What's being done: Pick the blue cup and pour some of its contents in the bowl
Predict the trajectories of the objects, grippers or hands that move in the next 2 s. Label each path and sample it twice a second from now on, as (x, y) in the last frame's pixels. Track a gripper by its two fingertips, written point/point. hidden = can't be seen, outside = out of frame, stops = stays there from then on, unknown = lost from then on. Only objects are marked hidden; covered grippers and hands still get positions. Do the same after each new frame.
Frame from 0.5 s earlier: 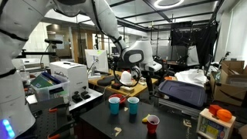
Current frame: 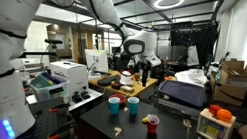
gripper: (145, 86)/(146, 79) (139, 83)/(141, 76) (136, 77)/(136, 70) (136, 69)/(133, 64) (138, 68)/(131, 65)

